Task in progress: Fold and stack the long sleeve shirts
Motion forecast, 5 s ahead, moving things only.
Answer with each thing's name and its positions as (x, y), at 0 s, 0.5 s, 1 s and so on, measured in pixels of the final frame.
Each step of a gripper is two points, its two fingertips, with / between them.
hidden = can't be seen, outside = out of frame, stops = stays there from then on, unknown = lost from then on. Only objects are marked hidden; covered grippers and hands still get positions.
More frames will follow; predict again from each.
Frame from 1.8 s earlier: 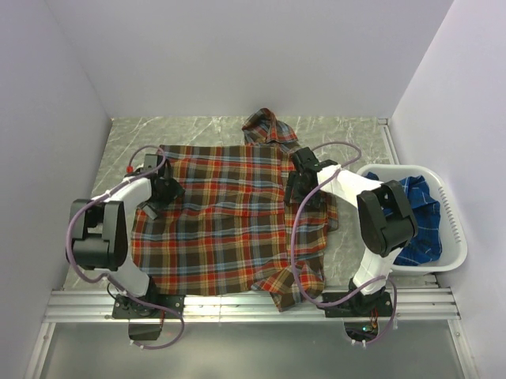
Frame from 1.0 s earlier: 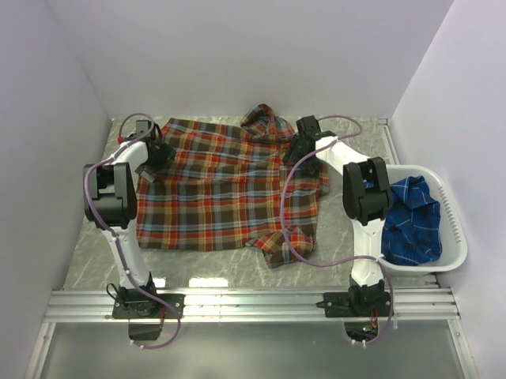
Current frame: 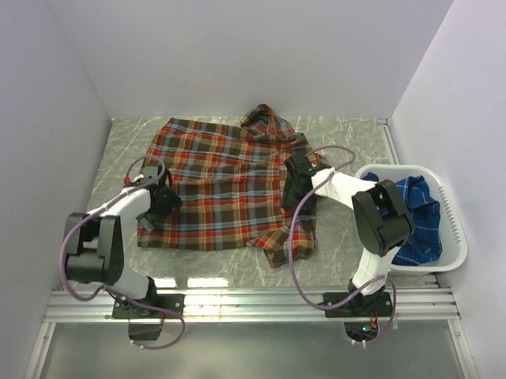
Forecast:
red and brown plaid shirt: (230, 186) (231, 176) (232, 178) (232, 178) (232, 178) (232, 180) (232, 181) (232, 182) (233, 182) (235, 181) (235, 175)
robot's left gripper: (157, 228)/(176, 210) (158, 204)/(176, 186) (147, 238)/(163, 216) (149, 243)/(162, 220) (149, 239)/(159, 220) (153, 237)/(153, 236) (152, 237)/(152, 236) (152, 238)/(152, 237) (148, 237)/(148, 237) (147, 236)/(147, 235) (146, 216)/(147, 215)
robot's right gripper: (286, 209)/(302, 213) (291, 191)/(307, 196) (309, 208)/(325, 216) (306, 214)/(322, 224) (307, 216)/(322, 226) (307, 219)/(322, 228) (307, 226)/(321, 235) (307, 232)/(313, 236) (315, 236)/(315, 236) (322, 228)/(322, 228) (317, 202)/(317, 202)

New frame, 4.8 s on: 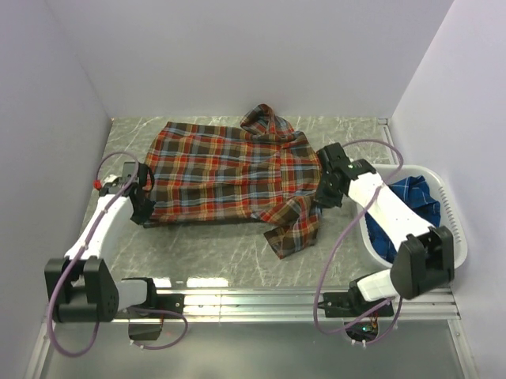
red and brown plaid shirt: (236, 175) (234, 175) (233, 174) (234, 174) (234, 174) (235, 185) stops
robot's left gripper: (145, 219)/(146, 219) (147, 204)/(149, 202) (136, 200)/(155, 182) (155, 193)/(177, 179) (165, 214)/(186, 201) (158, 226)/(181, 212) (194, 150)/(217, 141) (208, 152)/(230, 146) (197, 161)/(218, 153) (191, 158)/(213, 148) (158, 164)/(184, 153)
robot's right gripper: (320, 206)/(320, 206) (315, 194)/(315, 194) (311, 186)/(327, 191) (294, 186)/(309, 189) (288, 210)/(302, 213) (295, 221)/(310, 223) (279, 171)/(294, 174) (278, 195)/(293, 197) (278, 206)/(293, 208) (281, 201)/(298, 202) (296, 246)/(312, 245)

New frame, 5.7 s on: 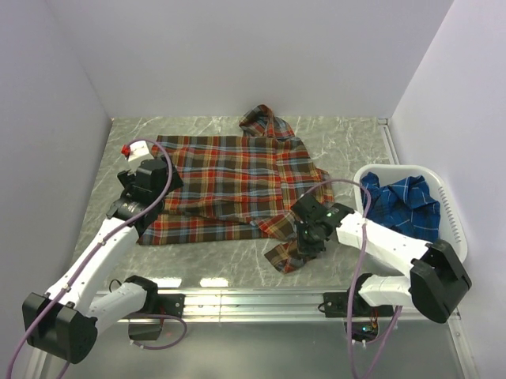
robot's left gripper: (144, 185)/(171, 174) (144, 185)/(171, 174) (148, 187)/(174, 176) (150, 188)/(177, 177) (151, 188)/(178, 178) (151, 188)/(178, 178) (152, 188)/(178, 178) (152, 188)/(178, 178) (153, 189)/(180, 179) (153, 190)/(180, 180) (158, 203)/(182, 190)
robot's right gripper: (300, 256)/(300, 256) (290, 192)/(293, 193) (290, 192)/(305, 192) (296, 201)/(304, 203) (294, 185)/(294, 185) (282, 141)/(282, 141) (262, 124)/(262, 124) (255, 146)/(255, 146) (240, 170)/(240, 170) (201, 198)/(203, 199) (222, 208)/(232, 209)

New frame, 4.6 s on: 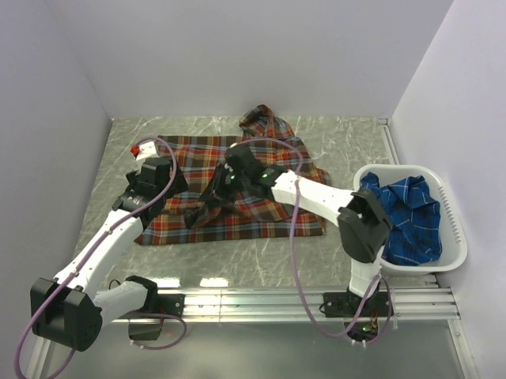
robot's left gripper: (153, 190)/(180, 180) (159, 205)/(183, 192) (178, 229)/(195, 215) (185, 229)/(199, 218) (189, 228)/(197, 222) (190, 218)/(190, 218) (180, 205)/(180, 205) (177, 199)/(177, 199) (169, 200)/(179, 197) (157, 199)/(178, 187) (154, 230)/(168, 212)
robot's right gripper: (199, 200)/(203, 202) (227, 206)/(237, 207) (277, 207)/(289, 210) (290, 212)/(305, 218) (300, 216)/(314, 224) (304, 216)/(317, 225) (304, 216)/(318, 225) (304, 217)/(318, 225) (307, 217)/(321, 225) (299, 198)/(311, 204) (286, 206)/(297, 211)

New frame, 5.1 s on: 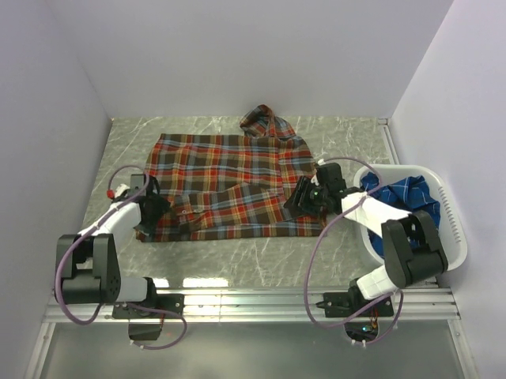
red and brown plaid shirt: (234, 183) (228, 185) (228, 185) (229, 183) (228, 184) (226, 186) (226, 187) (225, 194) (225, 202) stops
robot's left gripper: (153, 229)/(165, 211) (140, 230)/(148, 209) (145, 226)/(152, 208) (146, 223)/(152, 204) (143, 224)/(149, 205) (139, 192)/(157, 172) (156, 201)/(178, 189) (150, 226)/(171, 210) (142, 208)/(162, 190) (133, 173)/(150, 156) (133, 175)/(149, 158)
robot's right gripper: (284, 205)/(295, 210) (264, 204)/(275, 206) (240, 229)/(248, 228) (262, 239)/(270, 240) (288, 239)/(297, 241) (275, 199)/(288, 198) (258, 216)/(271, 210) (266, 241)/(278, 233) (270, 225)/(283, 219) (290, 155)/(303, 158) (284, 145)/(295, 148)

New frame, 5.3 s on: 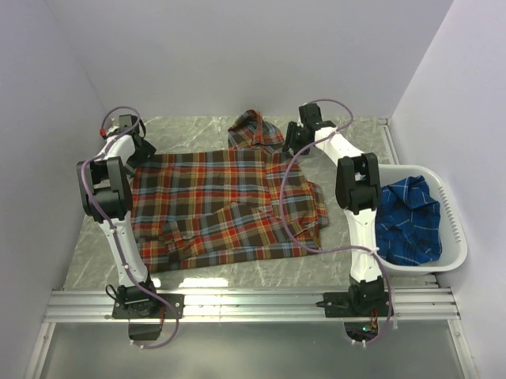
robot's left gripper: (133, 176)/(149, 159) (133, 178)/(149, 161) (132, 178)/(147, 161) (131, 168)/(145, 151) (134, 168)/(145, 155) (139, 162)/(140, 161) (140, 167)/(140, 167) (140, 181)/(140, 181) (135, 182)/(148, 171) (137, 180)/(149, 171) (146, 174)/(146, 174)
robot's right gripper: (283, 151)/(293, 154) (277, 150)/(286, 154) (279, 153)/(279, 153) (279, 153)/(279, 153) (279, 153)/(279, 153) (279, 153)/(279, 153) (282, 158)/(282, 158) (288, 166)/(288, 166) (285, 153)/(295, 154) (284, 151)/(294, 152) (282, 154)/(290, 155)

